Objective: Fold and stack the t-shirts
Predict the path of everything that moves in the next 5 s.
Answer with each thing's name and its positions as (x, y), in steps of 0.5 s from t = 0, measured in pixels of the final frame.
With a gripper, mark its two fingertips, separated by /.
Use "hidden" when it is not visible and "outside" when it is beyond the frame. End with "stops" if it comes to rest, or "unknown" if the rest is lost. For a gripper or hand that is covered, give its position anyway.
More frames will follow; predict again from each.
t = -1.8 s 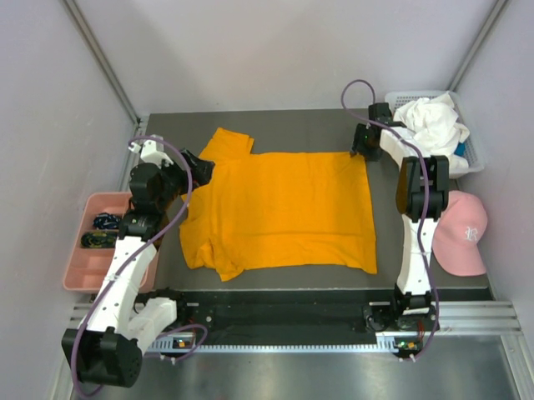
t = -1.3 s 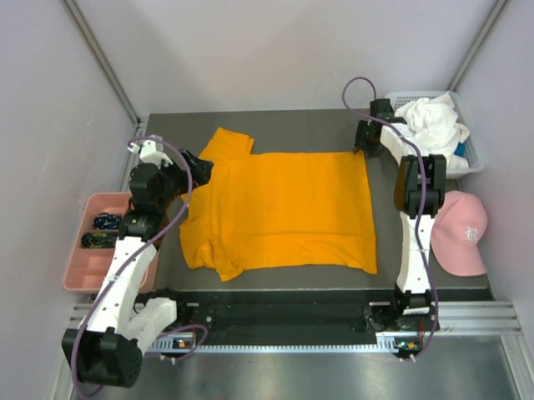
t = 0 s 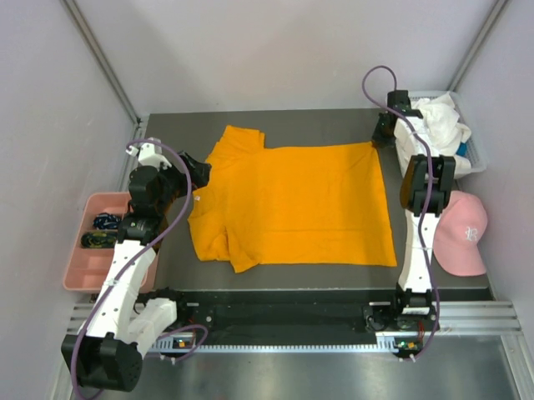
robot's left gripper: (185, 174)/(208, 165) (185, 175)/(209, 166) (186, 175)/(210, 166) (195, 191)/(216, 185) (206, 213)/(224, 206) (212, 213)/(229, 207) (212, 209)/(230, 202) (183, 191)/(204, 182) (184, 195)/(204, 186) stops
robot's right gripper: (375, 147)/(375, 147) (354, 135)/(372, 143) (337, 139)/(355, 146) (308, 188)/(327, 190) (334, 214)/(358, 216) (336, 222)/(360, 226) (292, 238)/(316, 232) (261, 245)/(282, 238) (249, 179)/(270, 175) (252, 150)/(270, 146) (265, 138)/(281, 137)

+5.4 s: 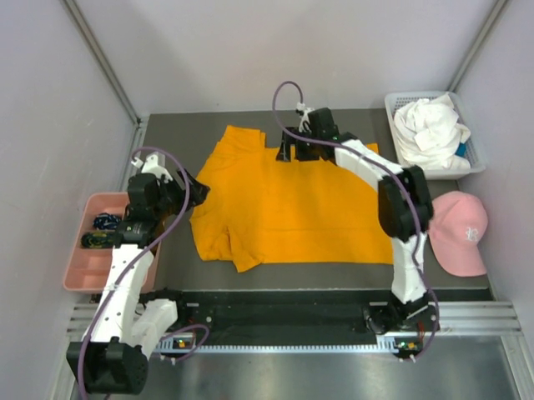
robot's left gripper: (188, 196)/(208, 188) (194, 197)/(212, 189) (194, 196)/(212, 189) (194, 196)/(212, 189) (193, 198)/(211, 191) (193, 198)/(211, 191) (194, 199)/(212, 192) (198, 200)/(215, 194) (223, 211)/(237, 206) (228, 221)/(242, 216) (230, 223)/(241, 218)
robot's right gripper: (277, 159)/(295, 158) (270, 225)/(291, 216) (255, 263)/(275, 249) (242, 262)/(256, 251) (246, 262)/(252, 257) (261, 257)/(261, 257) (261, 255)/(276, 247) (256, 261)/(271, 252) (277, 247)/(294, 241) (290, 241)/(308, 236) (291, 241)/(309, 236)

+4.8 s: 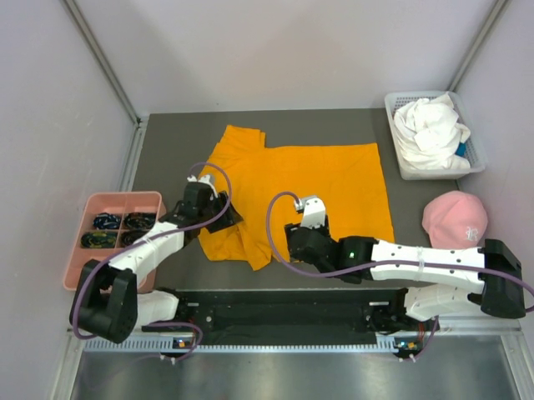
orange t-shirt: (292, 201) (292, 201) (292, 201) (292, 201) (292, 201) (293, 200) (294, 198) (292, 196) (288, 191) stops
robot's left gripper: (230, 224)/(242, 219) (231, 223)/(241, 219) (231, 223)/(241, 219) (235, 225)/(243, 223) (238, 227)/(241, 226) (238, 225)/(238, 225) (235, 208)/(235, 208) (206, 203)/(206, 203) (193, 201)/(193, 201) (185, 197)/(185, 197) (187, 197)/(187, 197)
robot's right gripper: (291, 241)/(309, 236) (291, 241)/(309, 236) (291, 241)/(310, 236) (294, 242)/(312, 237) (294, 242)/(313, 237) (295, 241)/(314, 236) (313, 239)/(336, 238) (347, 242)/(369, 249) (352, 243)/(374, 251) (362, 253)/(381, 263) (357, 254)/(374, 264)

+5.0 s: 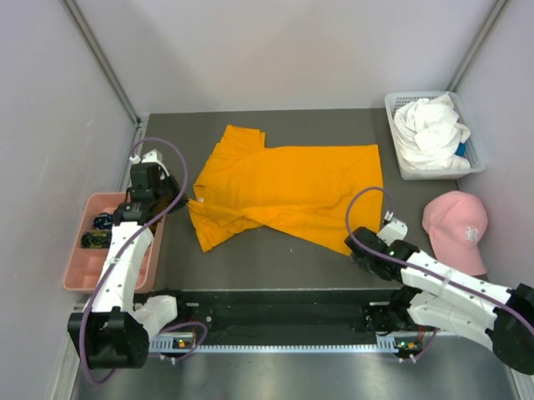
robot's left gripper: (187, 197)/(187, 197) (188, 197)/(188, 197) (188, 197)/(188, 197) (188, 198)/(188, 198) (196, 198)/(196, 198) (197, 191)/(197, 191) (202, 192)/(202, 192) (211, 179)/(211, 179) (222, 163)/(222, 163) (224, 155)/(224, 155) (226, 151)/(226, 151)
robot's right gripper: (358, 255)/(374, 264) (364, 256)/(374, 262) (366, 258)/(369, 260) (373, 256)/(373, 256) (387, 229)/(387, 229) (403, 218)/(403, 218) (410, 210)/(410, 210) (404, 204)/(404, 204) (402, 200)/(402, 200) (402, 194)/(402, 194) (394, 188)/(394, 188)

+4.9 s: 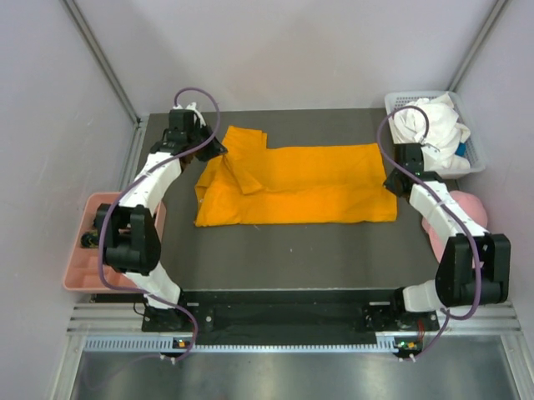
robot's left gripper: (225, 151)/(225, 151) (226, 152)/(226, 152) (228, 154)/(228, 154) (223, 152)/(232, 147) (213, 152)/(234, 140) (196, 186)/(219, 175) (185, 199)/(208, 185) (185, 200)/(208, 187) (185, 200)/(207, 187) (197, 211)/(217, 198) (210, 208)/(227, 196)
robot's right gripper: (395, 187)/(395, 187) (391, 188)/(391, 188) (389, 189)/(391, 191) (385, 183)/(397, 191) (365, 176)/(379, 182) (291, 189)/(304, 189) (253, 188)/(264, 186) (242, 205)/(252, 201) stops

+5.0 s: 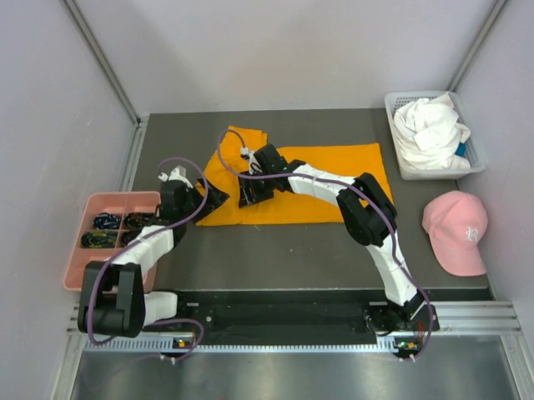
robot's left gripper: (210, 208)/(227, 196) (208, 217)/(225, 203) (204, 218)/(222, 203) (205, 210)/(222, 196) (205, 212)/(221, 198) (203, 214)/(220, 198) stops
robot's right gripper: (240, 207)/(250, 204) (240, 207)/(250, 203) (234, 197)/(245, 194) (235, 196)/(246, 192) (235, 195)/(246, 192) (235, 198)/(246, 195) (241, 208)/(252, 205) (241, 205)/(252, 202) (243, 199)/(255, 196) (251, 183)/(263, 182) (260, 175)/(272, 175)

